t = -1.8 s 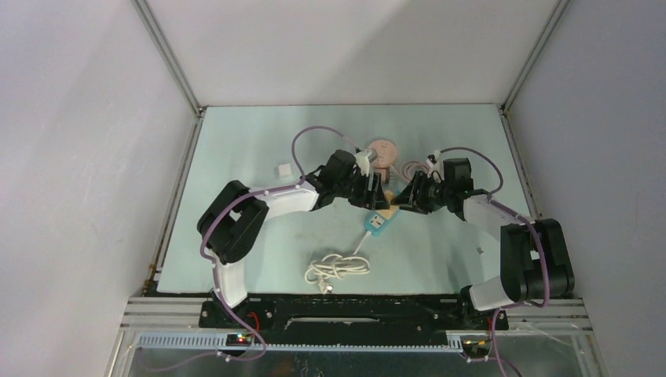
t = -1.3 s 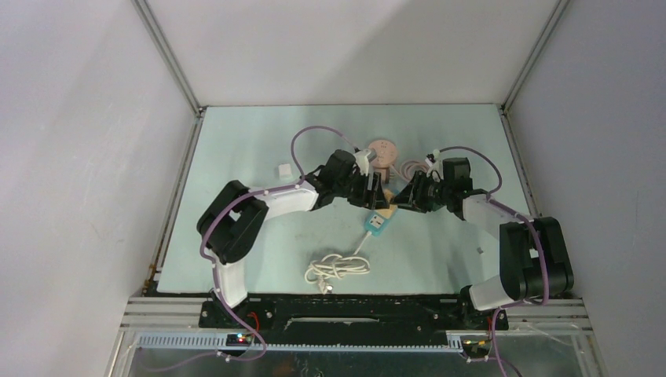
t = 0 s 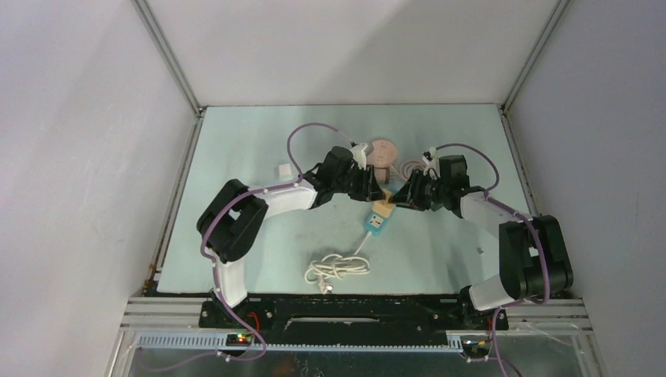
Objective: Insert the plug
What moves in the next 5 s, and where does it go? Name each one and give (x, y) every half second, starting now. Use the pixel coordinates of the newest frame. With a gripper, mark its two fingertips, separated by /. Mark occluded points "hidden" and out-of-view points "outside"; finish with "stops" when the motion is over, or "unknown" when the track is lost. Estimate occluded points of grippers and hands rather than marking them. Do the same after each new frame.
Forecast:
robot's left gripper: (379, 197)/(384, 198) (376, 193)/(382, 194) (375, 193)/(380, 194) (372, 194)/(379, 195) (366, 191)/(375, 192) (330, 190)/(353, 193) (305, 180)/(331, 183) (304, 178)/(330, 182) (338, 189)/(356, 191) (363, 189)/(376, 189) (368, 188)/(373, 188)
robot's right gripper: (390, 202)/(395, 204) (388, 200)/(394, 202) (388, 202)/(394, 204) (386, 201)/(392, 203) (381, 200)/(388, 201) (374, 205)/(384, 206) (385, 226)/(404, 229) (398, 192)/(423, 189) (393, 191)/(412, 197) (380, 190)/(392, 197) (378, 190)/(386, 193)

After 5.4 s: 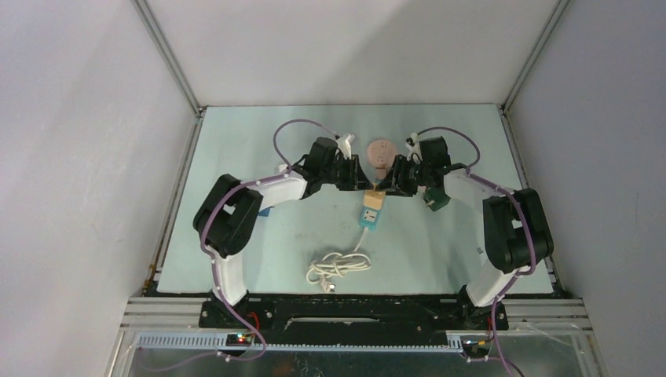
small white plug: (284, 171) (284, 171) (284, 171) (284, 171) hidden (284, 171) hidden hidden (284, 171) (285, 172) (299, 174)
robot's left gripper: (368, 189)/(372, 189) (367, 188)/(371, 188) (366, 187)/(371, 188) (351, 193)/(370, 195) (319, 158)/(343, 161) (291, 193)/(315, 191) (295, 199)/(320, 201) (293, 182)/(319, 181) (296, 167)/(322, 165) (274, 175)/(297, 170) (282, 172)/(290, 170)
robot's right gripper: (377, 190)/(385, 193) (377, 193)/(385, 196) (377, 193)/(385, 195) (375, 212)/(394, 215) (397, 186)/(421, 189) (412, 193)/(439, 198) (431, 190)/(459, 196) (426, 190)/(453, 196) (424, 184)/(451, 189) (416, 189)/(443, 193) (411, 191)/(437, 194)

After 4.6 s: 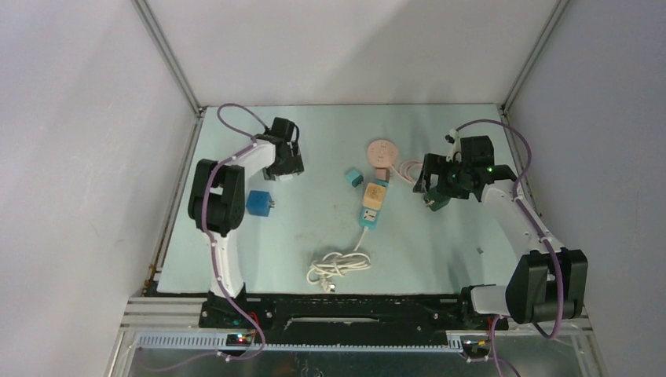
small white plug: (285, 173) (303, 175) (320, 176) (333, 174) (334, 164) (336, 161) (337, 160) (338, 162) (344, 164) (369, 176) (393, 197)
robot's left gripper: (275, 178)/(296, 173) (284, 172)/(293, 169) (304, 167)/(311, 161) (331, 171)/(332, 162) (335, 169)/(333, 158) (338, 168)/(335, 157) (339, 166)/(337, 156) (340, 169)/(337, 159) (342, 178)/(337, 156) (325, 187)/(334, 172) (314, 211)/(335, 212)
robot's right gripper: (415, 189)/(441, 193) (409, 191)/(436, 194) (382, 188)/(407, 185) (342, 186)/(365, 178) (330, 178)/(350, 169) (327, 174)/(342, 167) (327, 170)/(343, 162) (330, 167)/(343, 161) (335, 169)/(342, 165) (376, 174)/(383, 171) (389, 205)/(393, 201)

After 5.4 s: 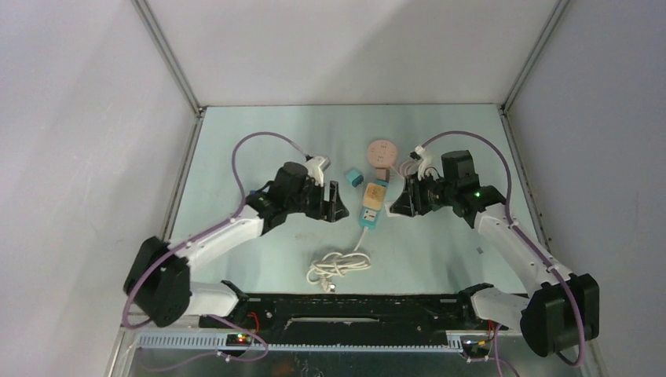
teal power strip: (374, 205) (374, 205) (401, 214) (407, 216) (403, 213) (394, 209) (376, 204) stops
orange cube adapter: (375, 196) (375, 196) (402, 205) (410, 207) (405, 205) (395, 200) (376, 196) stops
small white plug: (393, 209) (406, 207) (414, 203) (430, 207) (425, 204) (416, 196) (398, 183) (392, 179) (378, 181) (370, 183) (371, 184)
coiled white power cord: (338, 266) (338, 266) (349, 264) stops
robot's left gripper: (329, 208)/(348, 213) (355, 216)/(370, 217) (386, 226)/(400, 226) (378, 211)/(394, 213) (362, 206)/(379, 209) (341, 201)/(359, 205) (322, 200)/(342, 203) (323, 190)/(342, 191) (350, 198)/(364, 195) (355, 194)/(365, 191) (352, 192)/(365, 187)
robot's right gripper: (392, 208)/(397, 206) (404, 204)/(409, 203) (412, 199)/(418, 198) (427, 203)/(433, 205) (429, 221)/(436, 223) (408, 189)/(414, 191) (382, 186)/(388, 185) (395, 171)/(401, 171) (375, 178)/(381, 178) (370, 180)/(375, 180) (369, 180)/(375, 180)

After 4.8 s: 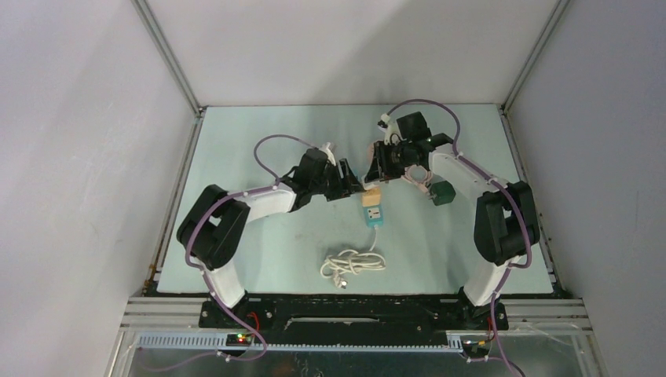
small white plug: (369, 183) (376, 185) (379, 186) (378, 187) (378, 189) (388, 195) (388, 201) (380, 207) (376, 210) stops
robot's left gripper: (351, 193)/(365, 189) (353, 190)/(365, 186) (357, 189)/(365, 187) (360, 188)/(365, 186) (362, 188)/(365, 187) (341, 189)/(360, 184) (310, 193)/(334, 195) (297, 207)/(322, 210) (294, 208)/(319, 210) stops
robot's right gripper: (367, 181)/(373, 181) (376, 176)/(382, 175) (377, 184)/(383, 184) (376, 184)/(382, 184) (376, 186)/(382, 185) (382, 191)/(388, 190) (391, 209)/(397, 208) (379, 213)/(386, 212) (372, 208)/(379, 207) stops

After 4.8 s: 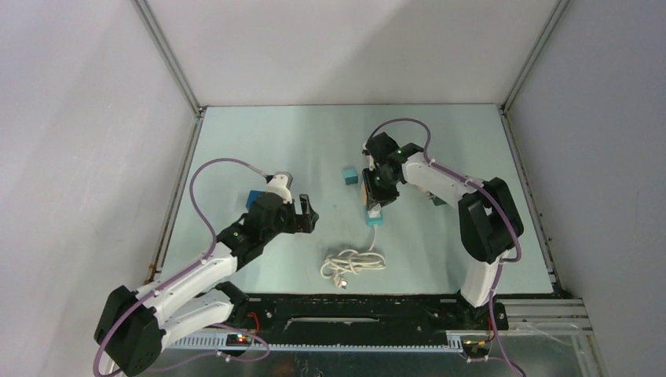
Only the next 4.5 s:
robot's left gripper: (292, 213)/(317, 215) (291, 213)/(316, 215) (291, 213)/(316, 215) (291, 212)/(316, 215) (293, 211)/(318, 213) (293, 211)/(318, 213) (293, 210)/(318, 213) (287, 211)/(314, 214) (287, 201)/(315, 203) (323, 173)/(350, 171)
robot's right gripper: (370, 208)/(377, 207) (369, 208)/(377, 207) (369, 208)/(377, 207) (371, 208)/(378, 207) (375, 207)/(382, 206) (374, 208)/(382, 207) (368, 217)/(396, 210) (391, 197)/(422, 191) (415, 200)/(445, 200) (410, 199)/(439, 199)

